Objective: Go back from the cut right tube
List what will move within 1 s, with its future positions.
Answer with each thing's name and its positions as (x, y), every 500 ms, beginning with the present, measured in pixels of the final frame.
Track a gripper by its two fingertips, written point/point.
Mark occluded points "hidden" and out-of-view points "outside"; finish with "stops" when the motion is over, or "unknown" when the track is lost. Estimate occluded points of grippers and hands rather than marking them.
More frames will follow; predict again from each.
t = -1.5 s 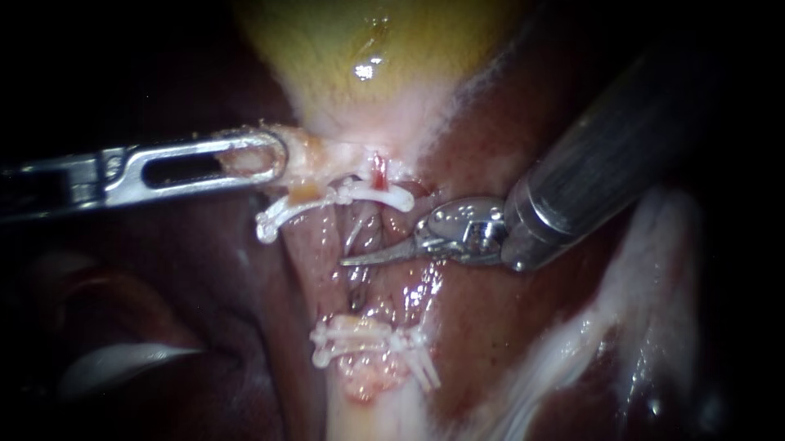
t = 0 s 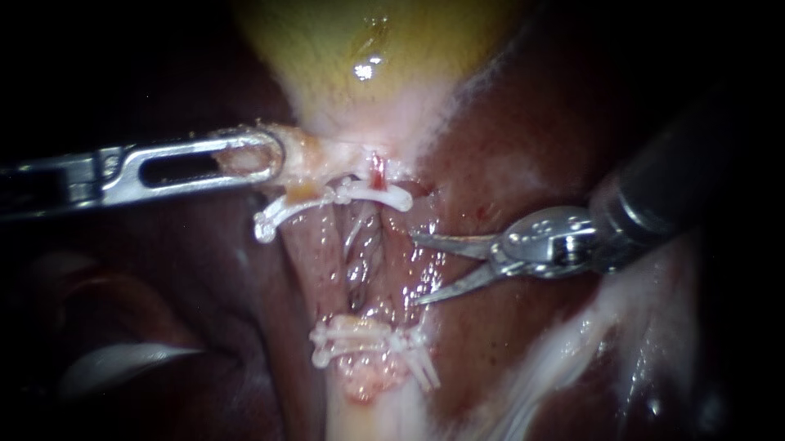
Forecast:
left gripper: (283, 153)/(280, 165) (294, 154)/(290, 166) (333, 160)/(329, 173)
right gripper: (407, 236)/(413, 303) (463, 229)/(469, 295) (490, 223)/(495, 290)

